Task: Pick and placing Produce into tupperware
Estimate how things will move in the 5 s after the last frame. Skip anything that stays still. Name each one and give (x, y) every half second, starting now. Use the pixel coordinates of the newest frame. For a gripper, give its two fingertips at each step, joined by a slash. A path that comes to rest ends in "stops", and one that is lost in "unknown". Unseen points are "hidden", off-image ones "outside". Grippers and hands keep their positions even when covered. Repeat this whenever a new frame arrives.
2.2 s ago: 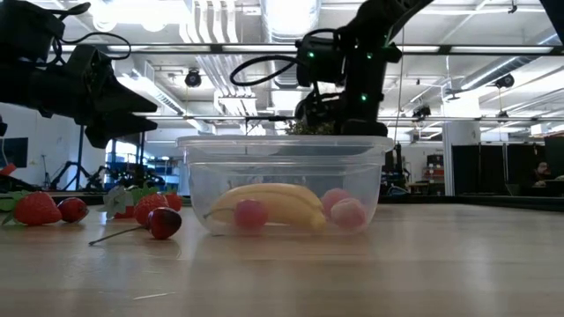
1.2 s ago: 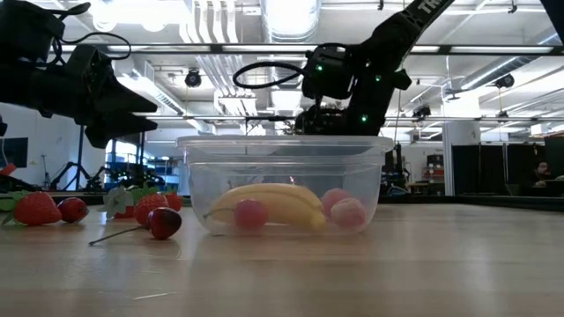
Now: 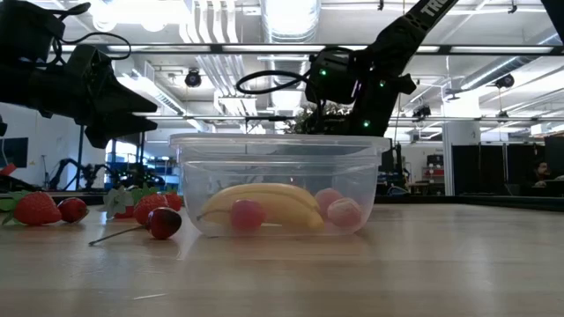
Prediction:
robot's right gripper: (334, 209)/(335, 207) (322, 195)/(325, 194) (284, 121)/(287, 123) (293, 101)/(298, 110) (279, 101)/(299, 110) (282, 135)/(303, 144) (272, 178)/(294, 184) (289, 186)/(311, 191) (290, 191)/(311, 195) (289, 196)/(309, 200) (293, 199)/(307, 201)

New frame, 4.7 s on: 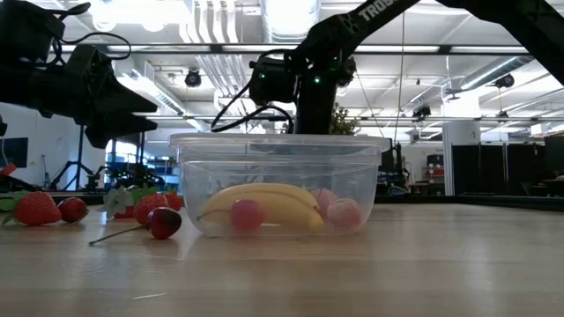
dark red cherry: hidden hidden (269, 173) (254, 114) (277, 99) (280, 111) (315, 201) stops
robot's right gripper: (290, 197)/(308, 200) (294, 199)/(306, 201) (266, 170)/(279, 174) (248, 106)/(262, 111) (267, 90)/(282, 97) (271, 106)/(285, 111) (265, 149)/(295, 155) (234, 120)/(268, 132) (208, 100)/(239, 118) (184, 41)/(213, 67) outside/(207, 23)

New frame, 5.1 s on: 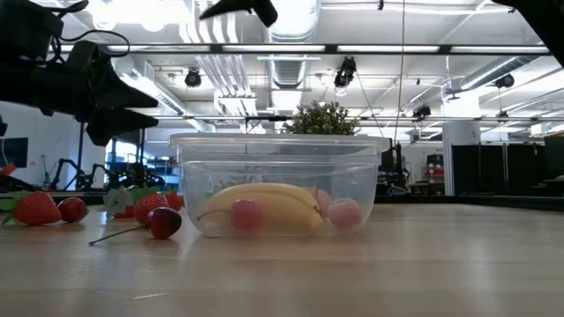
robot's left gripper: (156, 127)/(157, 114) (158, 122)/(159, 105) (157, 124)/(159, 107) (157, 124)/(157, 107) (158, 121)/(158, 103) (158, 121)/(158, 103) (159, 119)/(159, 101) (164, 67)/(163, 43) (159, 37)/(154, 11) (180, 109)/(190, 98) (225, 96)/(236, 81)
robot's right gripper: outside/(202, 11) outside outside outside outside outside outside/(458, 31) (449, 63)/(442, 92) (441, 78)/(440, 100) stops

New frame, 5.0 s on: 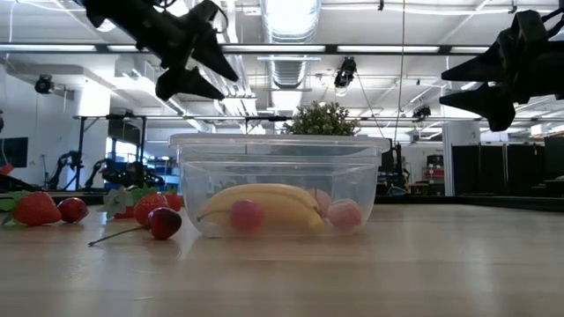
robot's left gripper: (225, 96)/(236, 81) (251, 87)/(263, 73) (246, 125)/(260, 116) (239, 167)/(249, 169) (254, 166)/(266, 168) (249, 174)/(261, 176) (240, 174)/(250, 174) (260, 161)/(272, 159) (252, 186)/(265, 187) (250, 187)/(264, 188) (253, 199)/(267, 199)

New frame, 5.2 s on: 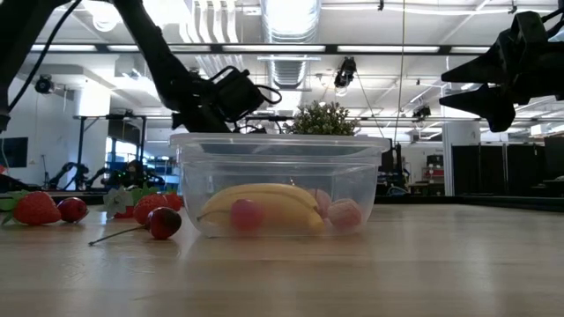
robot's left gripper: (260, 197)/(273, 197) (258, 199)/(268, 200) (262, 196)/(268, 197) (272, 149)/(278, 148) (271, 96)/(278, 87) (246, 137)/(259, 120) (264, 122)/(278, 98) (242, 141)/(247, 138) (249, 174)/(251, 175) (249, 190)/(251, 193) (248, 192)/(251, 198)

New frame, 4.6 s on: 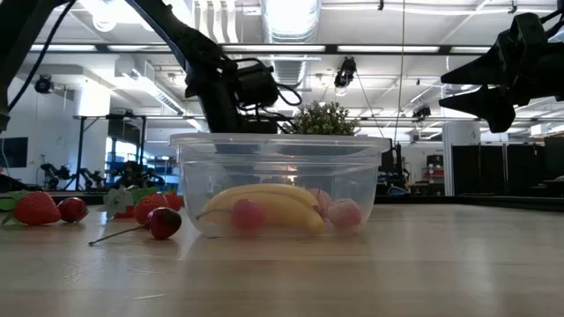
robot's left gripper: (249, 193)/(252, 197) (248, 192)/(251, 198) (249, 197)/(251, 201) (253, 188)/(256, 191) (252, 168)/(256, 169) (244, 182)/(254, 184) (242, 187)/(258, 185) (246, 192)/(261, 191) (248, 197)/(257, 200) (250, 197)/(255, 200) (247, 201)/(249, 204)

